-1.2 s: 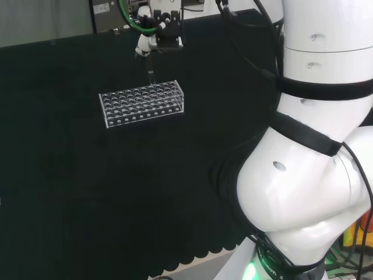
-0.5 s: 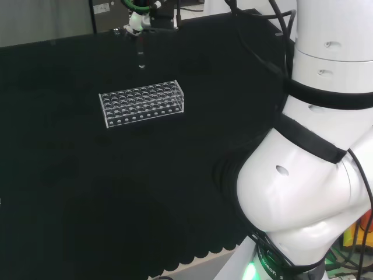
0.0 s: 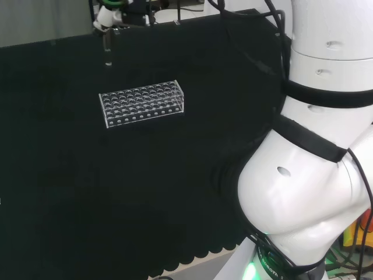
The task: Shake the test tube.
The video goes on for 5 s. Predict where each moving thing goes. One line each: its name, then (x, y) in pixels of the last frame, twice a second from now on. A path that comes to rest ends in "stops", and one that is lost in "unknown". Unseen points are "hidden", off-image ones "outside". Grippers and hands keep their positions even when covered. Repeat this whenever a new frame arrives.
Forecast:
clear glass test tube: (107, 48) (114, 49) (167, 44) (188, 40) (162, 44) (121, 51) (139, 50) (179, 47) (192, 47) (164, 55) (138, 58)
robot's hand: (101, 29) (107, 30) (164, 28) (191, 21) (159, 29) (115, 32) (129, 32) (176, 30) (193, 29) (160, 37) (123, 40)

